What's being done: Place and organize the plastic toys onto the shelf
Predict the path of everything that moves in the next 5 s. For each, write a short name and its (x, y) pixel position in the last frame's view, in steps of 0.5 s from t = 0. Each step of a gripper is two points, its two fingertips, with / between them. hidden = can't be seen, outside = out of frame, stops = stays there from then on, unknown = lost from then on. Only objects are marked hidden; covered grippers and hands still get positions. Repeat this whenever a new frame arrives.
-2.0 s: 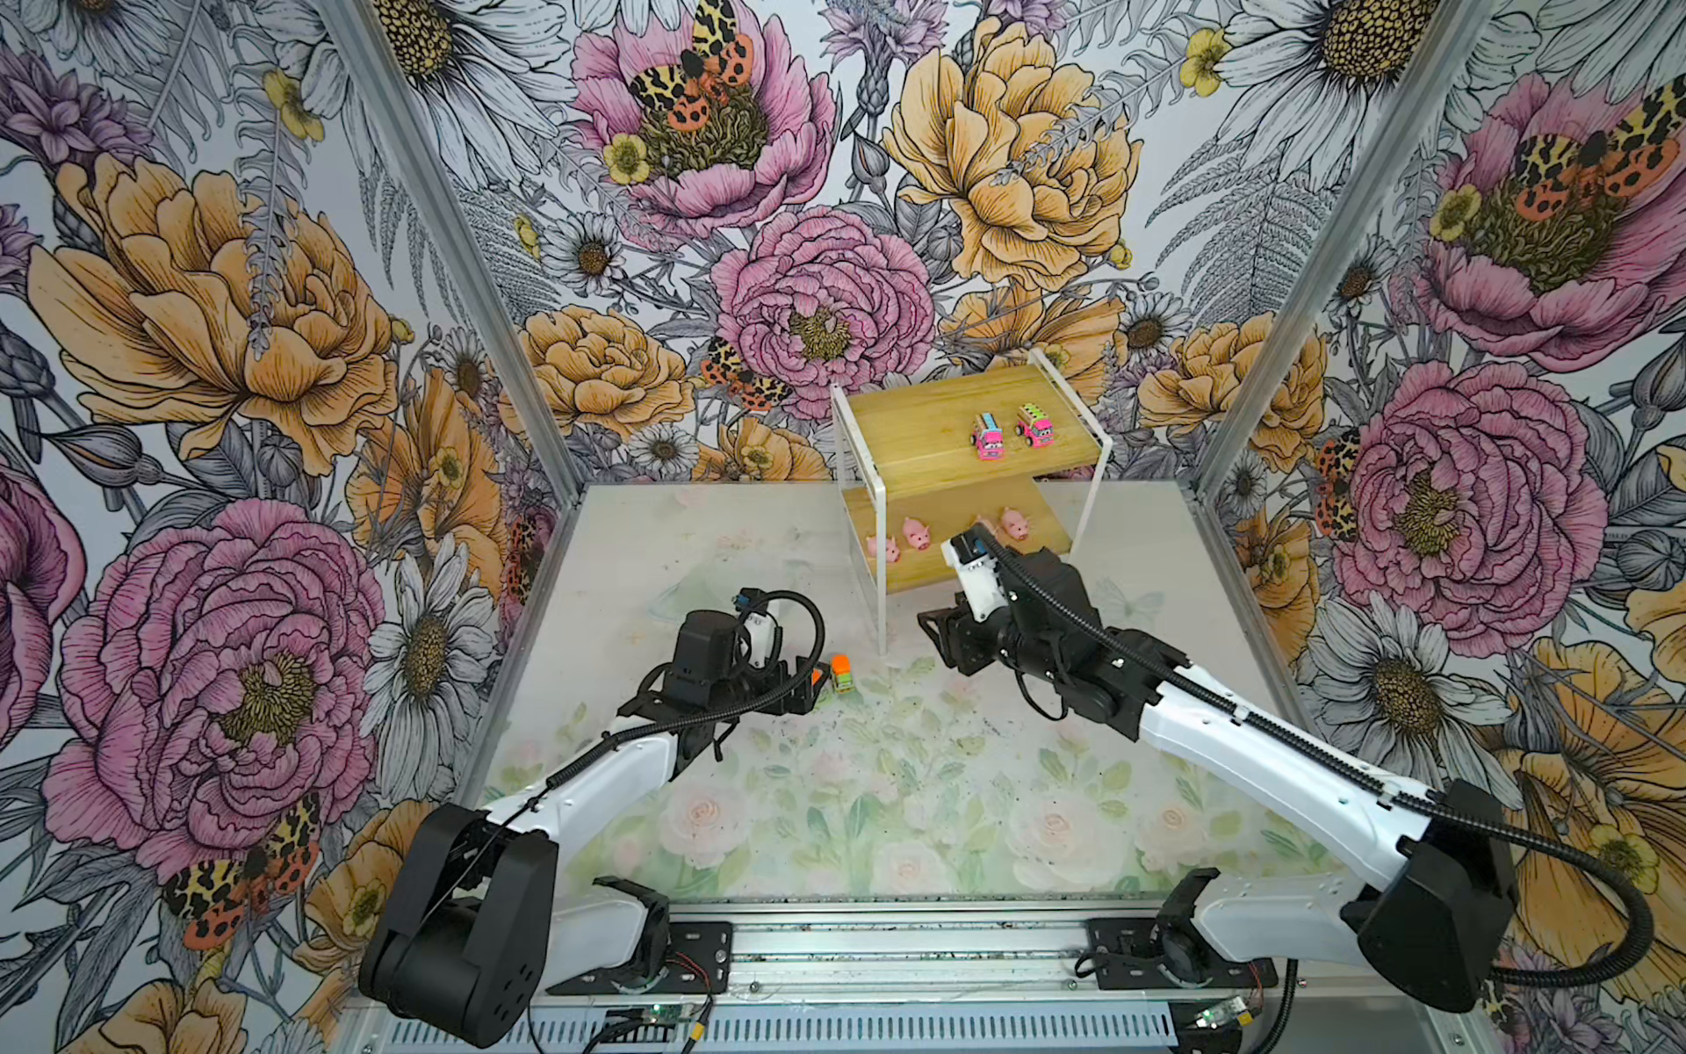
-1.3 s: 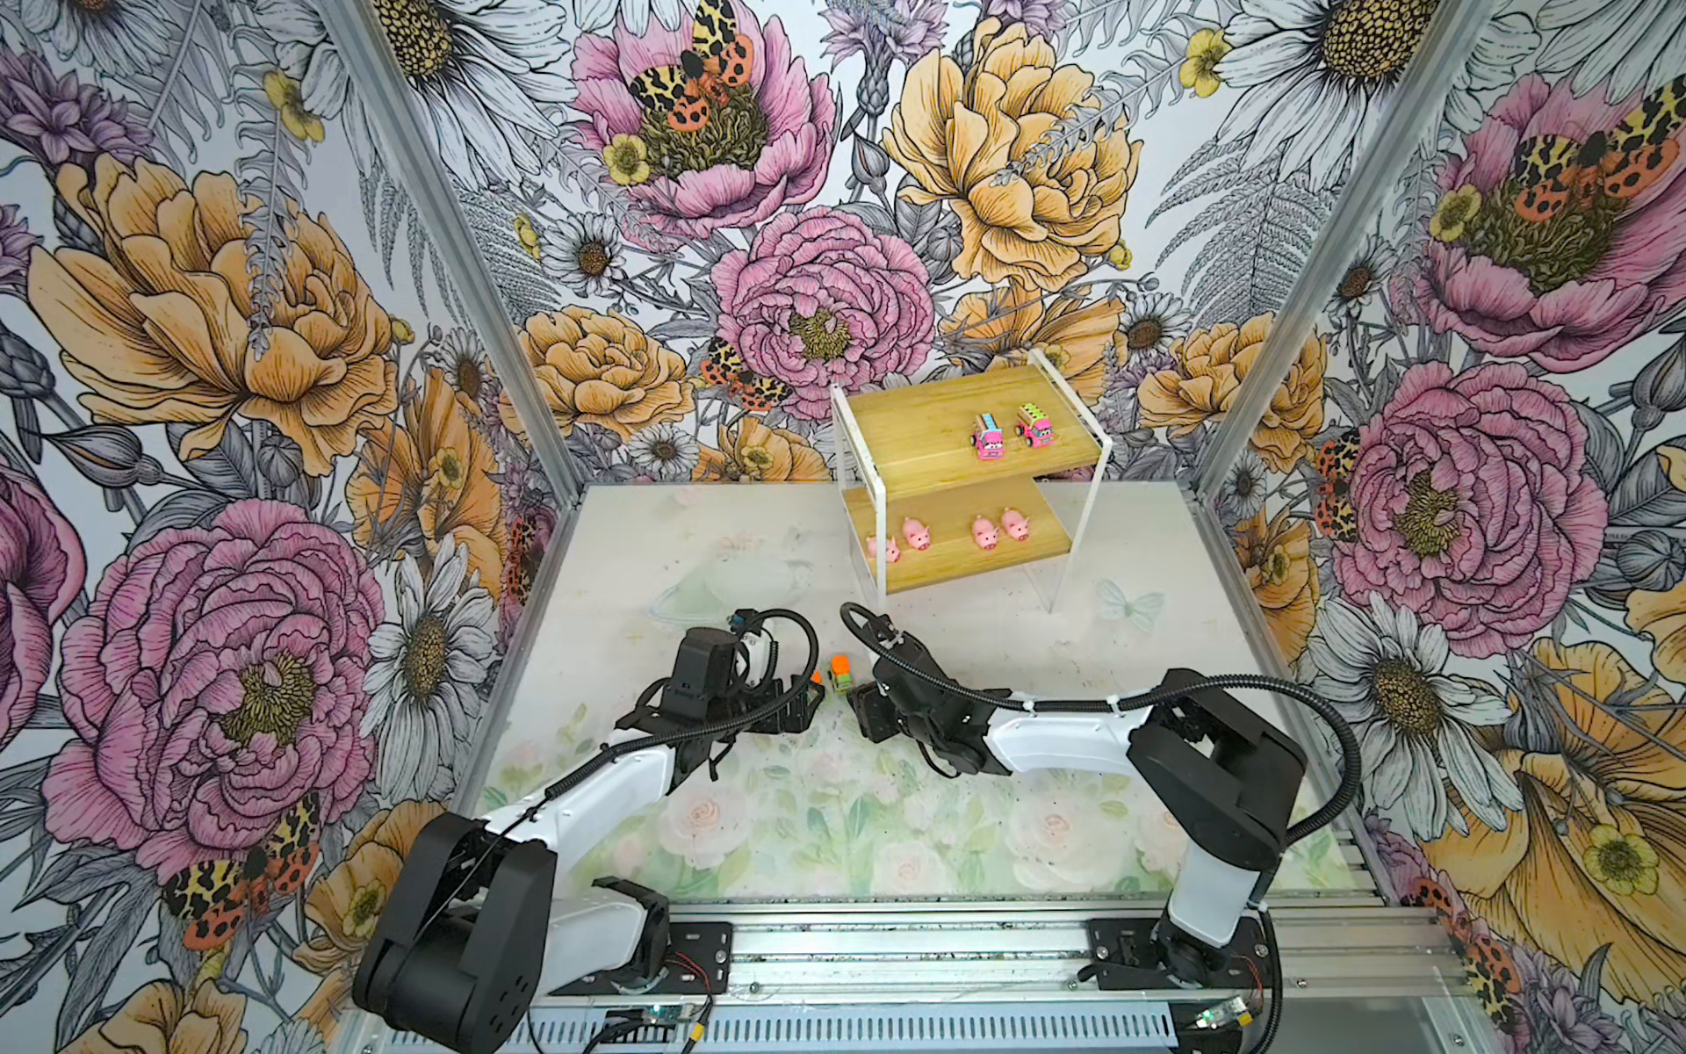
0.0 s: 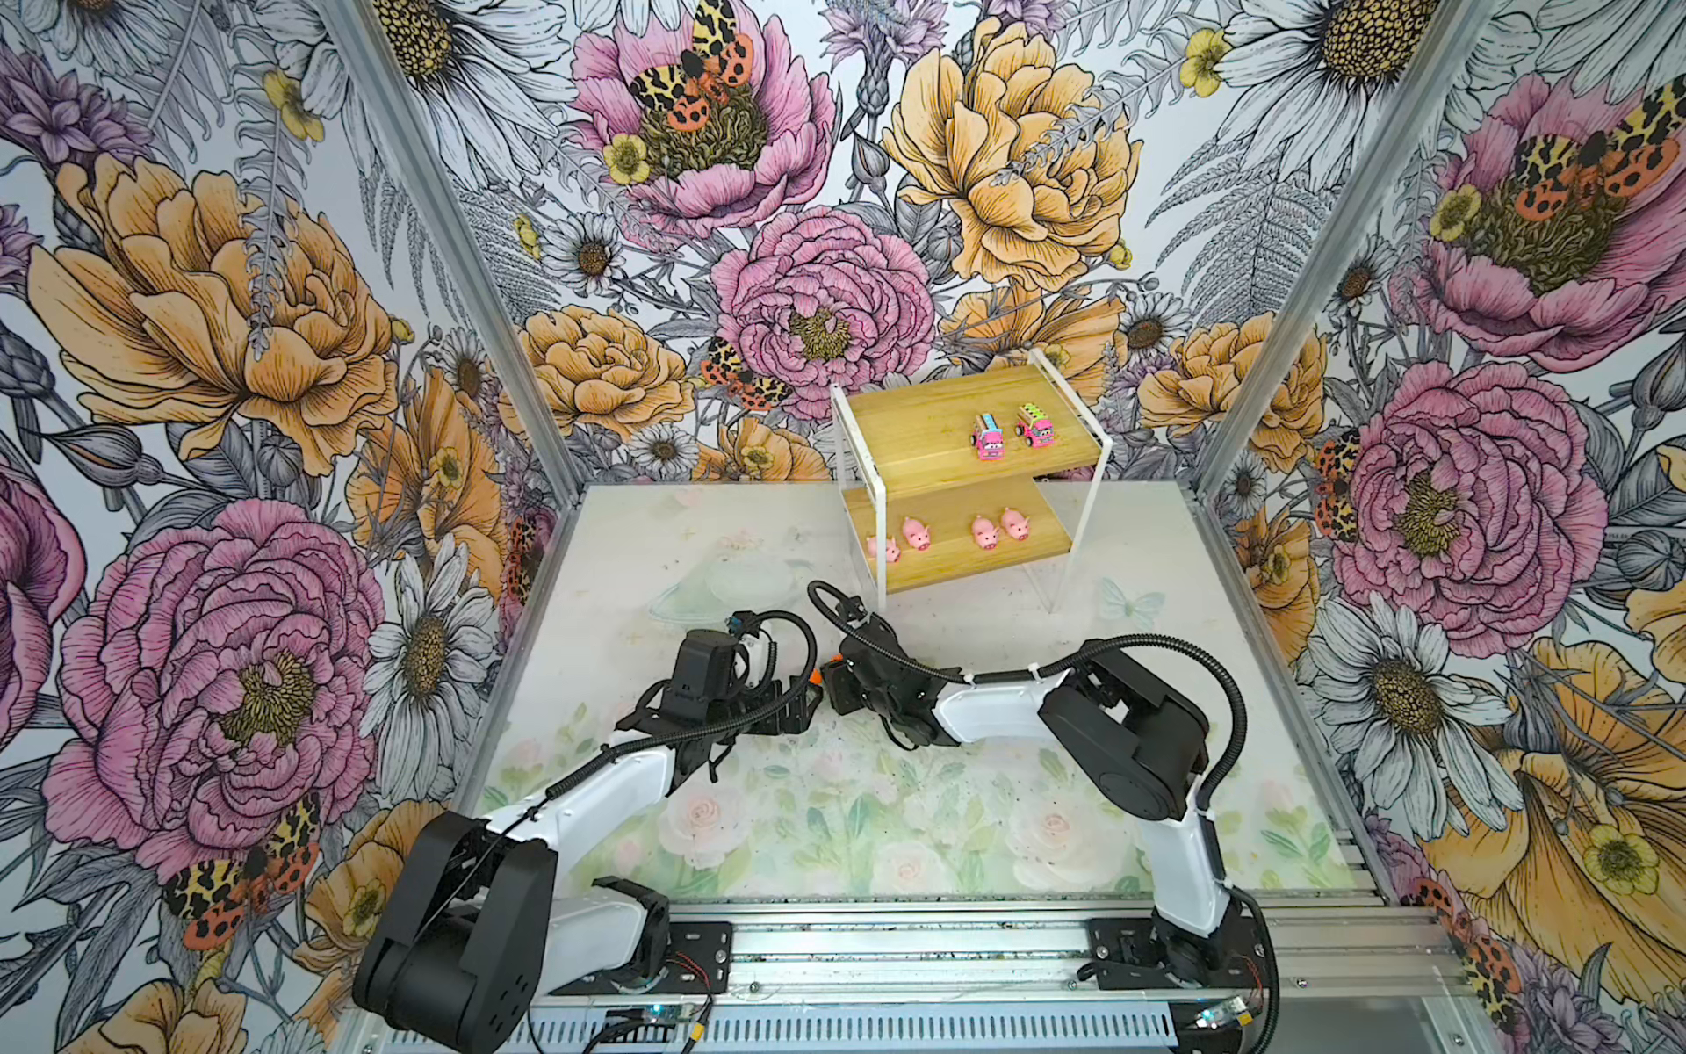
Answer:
orange and green toy truck: hidden hidden (843, 659) (958, 503) (980, 429) (954, 430) (940, 435) stops
robot's right gripper: (823, 670)/(852, 660) (829, 674)/(845, 667) (831, 668)/(846, 659) (900, 544)/(918, 534) (963, 418)/(983, 414) (939, 434)/(959, 430) (929, 437)/(948, 433) (926, 440)/(944, 435) (918, 442)/(950, 434) (938, 463)/(982, 448) (900, 679)/(933, 652)

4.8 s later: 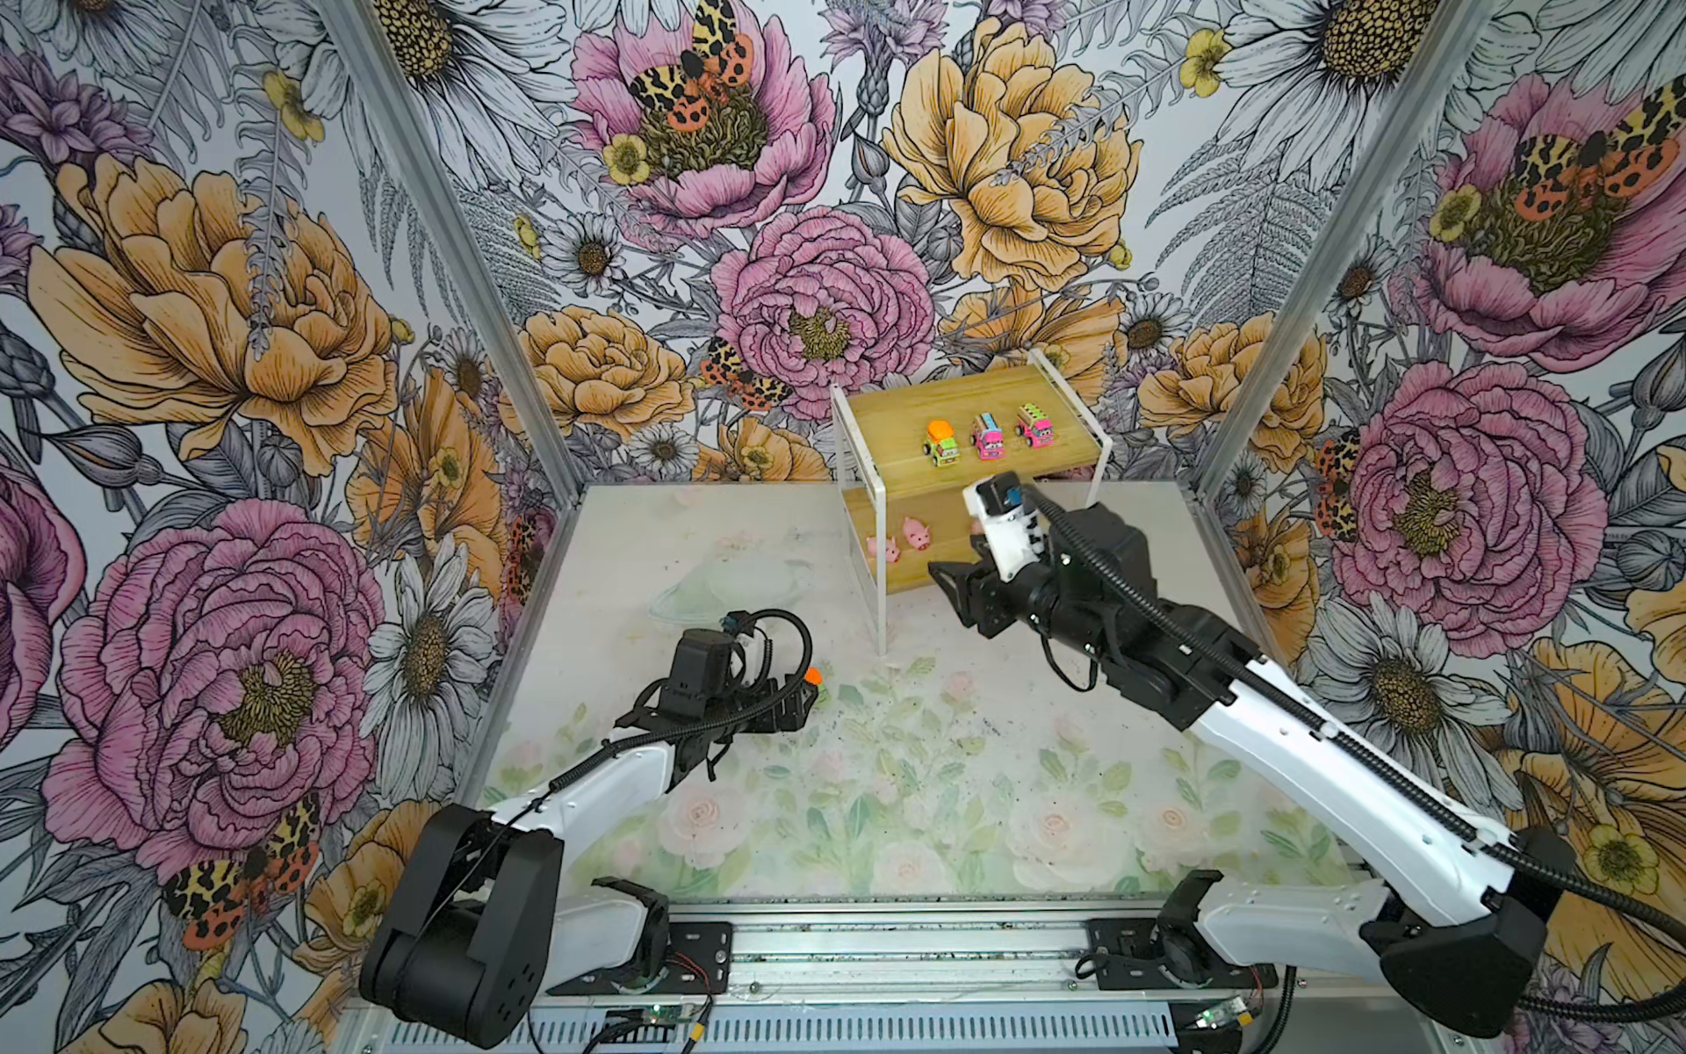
orange and green toy truck: (814, 682) (814, 682) (814, 682) (814, 682) (812, 683) (826, 687) (881, 615) (929, 505) (939, 440) (898, 454) (896, 451)
robot's right gripper: (928, 567)/(968, 543) (880, 729)/(911, 703) (821, 707)/(851, 685) (793, 695)/(823, 676) (797, 691)/(813, 680) (814, 701)/(826, 692) (853, 634)/(866, 623) (978, 465)/(998, 459) (921, 445)/(939, 439) (889, 454)/(907, 448) (890, 448)/(907, 443)

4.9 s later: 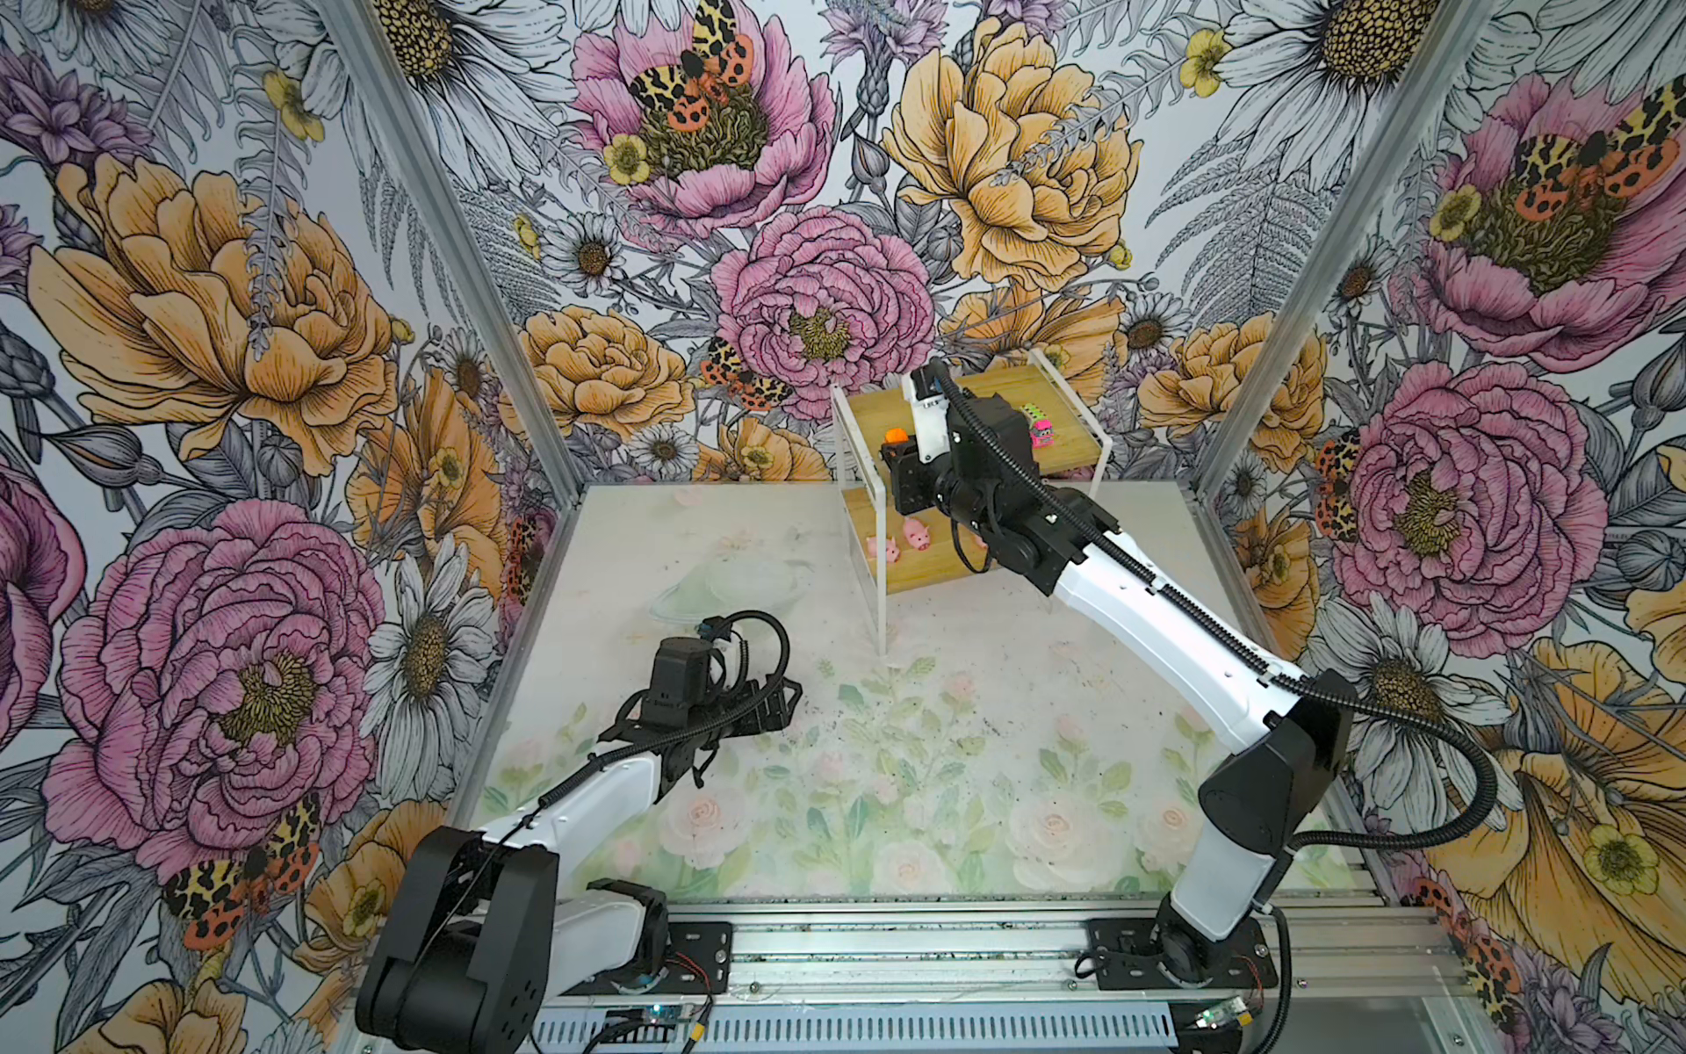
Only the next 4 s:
robot's left gripper: (744, 698)/(799, 690) (744, 698)/(799, 690) (744, 698)/(799, 690) (744, 698)/(799, 690) (744, 698)/(799, 690) (742, 690)/(797, 683) (695, 601)/(759, 602) (626, 619)/(691, 610) (650, 608)/(714, 607)
robot's right gripper: (888, 447)/(906, 442) (891, 446)/(909, 441) (892, 445)/(910, 441) (890, 446)/(917, 439) (890, 458)/(929, 448) (1051, 462)/(1118, 450) (1115, 675)/(1168, 678) (1103, 616)/(1154, 619) (1105, 609)/(1170, 617)

